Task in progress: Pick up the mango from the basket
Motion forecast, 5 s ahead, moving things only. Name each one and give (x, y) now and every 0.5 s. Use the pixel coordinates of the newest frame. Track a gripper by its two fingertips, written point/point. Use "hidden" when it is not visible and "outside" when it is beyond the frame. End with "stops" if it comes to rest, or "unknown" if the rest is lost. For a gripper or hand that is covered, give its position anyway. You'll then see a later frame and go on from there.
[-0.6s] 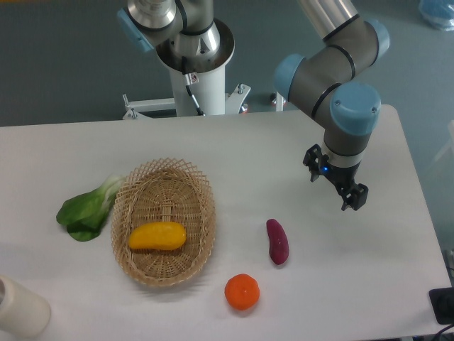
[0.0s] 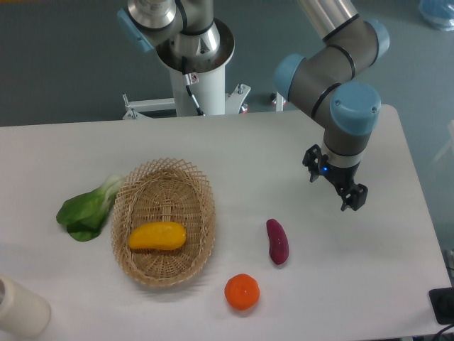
yellow mango: (157, 236) (157, 236) (157, 236) (157, 236) (157, 236) (156, 239) (157, 241) (157, 242) (181, 243) (216, 243) (265, 233)
gripper: (344, 207)/(315, 180) (332, 214)/(303, 188) (279, 236)/(249, 210) (225, 252)/(199, 223) (191, 253)/(170, 222) (183, 254)/(165, 222) (178, 253)/(161, 221) (174, 249)/(163, 229) (183, 246)/(171, 226) (233, 247)/(216, 229) (286, 235)/(266, 218)

